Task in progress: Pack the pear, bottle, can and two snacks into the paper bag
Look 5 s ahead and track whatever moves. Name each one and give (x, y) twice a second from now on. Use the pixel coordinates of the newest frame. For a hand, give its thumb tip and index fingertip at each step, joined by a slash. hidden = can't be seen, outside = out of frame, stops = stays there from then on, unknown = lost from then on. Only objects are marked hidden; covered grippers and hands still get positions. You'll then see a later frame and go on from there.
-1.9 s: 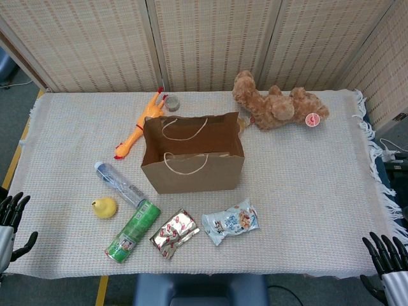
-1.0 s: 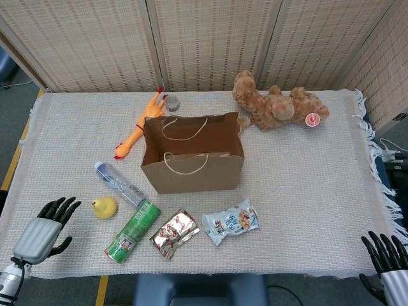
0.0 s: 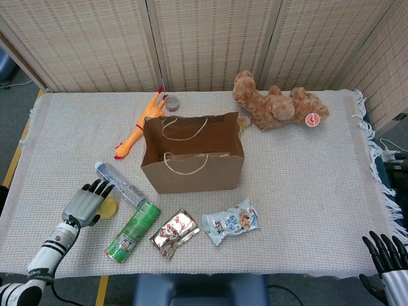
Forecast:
yellow pear: (105, 207) (105, 207) (104, 209) (95, 183) (99, 146) (156, 133) (198, 155) hidden (208, 158) hidden hidden
left robot hand: (99, 215)/(113, 185) (97, 220)/(110, 196) (97, 218)/(108, 197) (89, 194)/(96, 171) (97, 160)/(97, 133) (151, 147)/(156, 119) (191, 168)/(200, 140) (194, 166)/(207, 130) (155, 158)/(162, 118) (92, 170)/(92, 133) (93, 212)/(105, 181)

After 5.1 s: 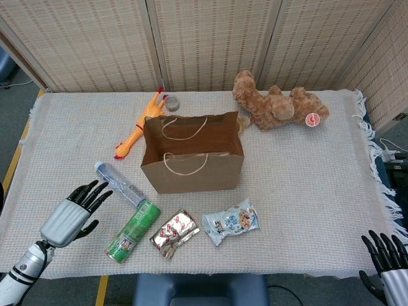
clear plastic bottle: (120, 185) (120, 185) (120, 185) (120, 185) (119, 185) (110, 182) (95, 159) (111, 131) (158, 137) (188, 159) (205, 153)
brown paper bag: (193, 154) (193, 154) (194, 150) (187, 150) (185, 151) (185, 151) (185, 151) (185, 151) (184, 152) (179, 157) (184, 151)
left robot hand: (97, 221)/(112, 192) (129, 216)/(145, 201) (142, 204)/(157, 191) (135, 193)/(148, 181) (120, 194)/(130, 183) (114, 194)/(123, 182) (96, 175)/(107, 155) (109, 146)/(117, 122) (153, 155)/(165, 129) (182, 175)/(197, 153) (197, 174)/(218, 145)

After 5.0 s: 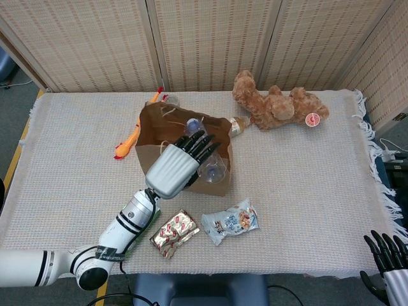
green chip can: (133, 231) (133, 231) (133, 231) (133, 231) (133, 231) (133, 231) (133, 231) (133, 231) (136, 232) (144, 231) (153, 225)
left robot hand: (198, 173)/(219, 144) (192, 166)/(212, 136) (144, 149)/(157, 127) (90, 166)/(100, 146) (77, 219)/(84, 194) (79, 242)/(79, 208) (86, 263)/(85, 229) (106, 271)/(106, 236) (123, 273)/(125, 238) (134, 272)/(138, 236) (144, 267)/(149, 232)

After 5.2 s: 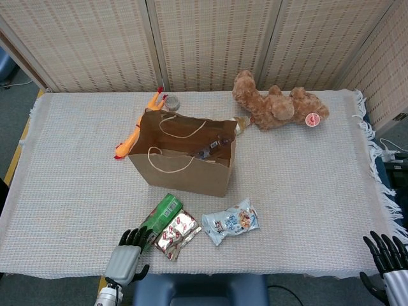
clear plastic bottle: (211, 149) (211, 149) (211, 149) (211, 149) (211, 149) (211, 149) (211, 149) (211, 149) (212, 149) (204, 157) (206, 164)
green chip can: (156, 222) (155, 219) (155, 219) (155, 219) (154, 218) (152, 217) (150, 214) (148, 214) (133, 201) (97, 168) (116, 146)
left robot hand: (148, 266)/(152, 231) (152, 259)/(157, 224) (158, 256)/(165, 222) (164, 249)/(170, 214) (159, 240)/(163, 207) (149, 234)/(154, 204) (147, 231)/(152, 201) (145, 229)/(150, 199) (132, 217)/(134, 187) (99, 186)/(93, 154) (116, 166)/(106, 132)

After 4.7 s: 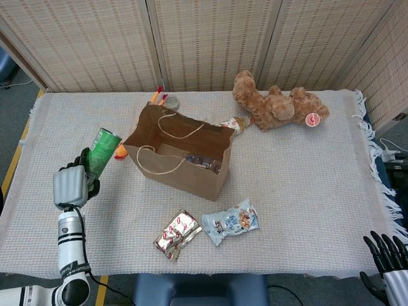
green chip can: (94, 163) (131, 135) (177, 126) (186, 131) (164, 117) (149, 126) (163, 143) (169, 151) (170, 155) stops
left robot hand: (97, 180)/(87, 149) (129, 157)/(119, 121) (168, 147)/(171, 113) (179, 147)/(194, 117) (163, 133)/(175, 105) (153, 142)/(164, 118) (162, 153)/(175, 134) (130, 142)/(141, 114) (84, 138)/(89, 105) (66, 178)/(67, 149) (89, 241)/(99, 217)

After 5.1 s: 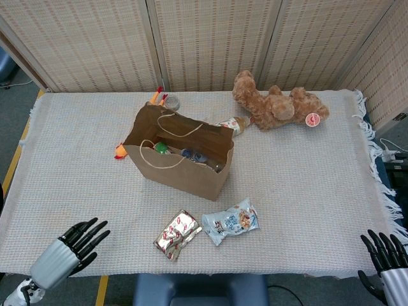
shiny foil snack packet: (177, 235) (177, 235) (177, 235) (177, 235) (181, 228) (164, 222) (124, 206) (90, 174) (110, 139) (180, 150) (199, 142)
left robot hand: (96, 254)/(109, 231) (138, 261)/(156, 255) (163, 258)/(180, 256) (178, 253)/(195, 250) (181, 243)/(197, 237) (169, 235)/(178, 233) (132, 218)/(142, 208) (92, 188)/(100, 168) (111, 147)/(116, 133) (183, 163)/(192, 146) (207, 153)/(215, 136)

